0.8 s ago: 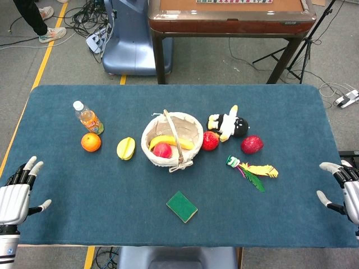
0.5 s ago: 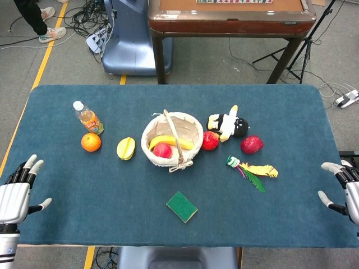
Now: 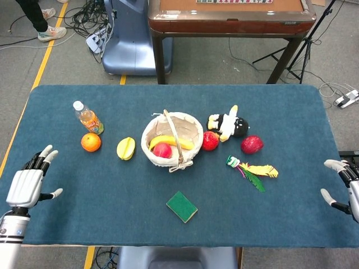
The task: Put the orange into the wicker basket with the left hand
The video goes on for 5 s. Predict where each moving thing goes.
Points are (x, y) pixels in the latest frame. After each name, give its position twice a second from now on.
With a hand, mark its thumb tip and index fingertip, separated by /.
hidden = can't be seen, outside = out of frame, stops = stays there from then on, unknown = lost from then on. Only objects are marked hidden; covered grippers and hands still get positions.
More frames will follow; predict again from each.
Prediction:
orange: (91, 142) (91, 142) (91, 142) (91, 142) (91, 142) (90, 144) (95, 143) (121, 139) (141, 139) (153, 139) (165, 133)
left hand: (61, 190)/(57, 151) (75, 177)/(72, 140) (88, 165)/(84, 131) (91, 159)/(85, 127) (93, 154)/(85, 129) (91, 154)/(86, 132) (95, 154)/(91, 132) (119, 152)/(117, 126) (139, 152)/(138, 126) (148, 151)/(147, 124) (133, 154)/(130, 123)
right hand: (323, 191)/(325, 163) (324, 192)/(327, 165) (325, 194)/(329, 167) (327, 194)/(331, 167) (328, 194)/(331, 167) (327, 194)/(330, 167) (323, 194)/(325, 167) (323, 195)/(325, 168) (324, 196)/(327, 168) (327, 197)/(330, 169) (327, 197)/(330, 169)

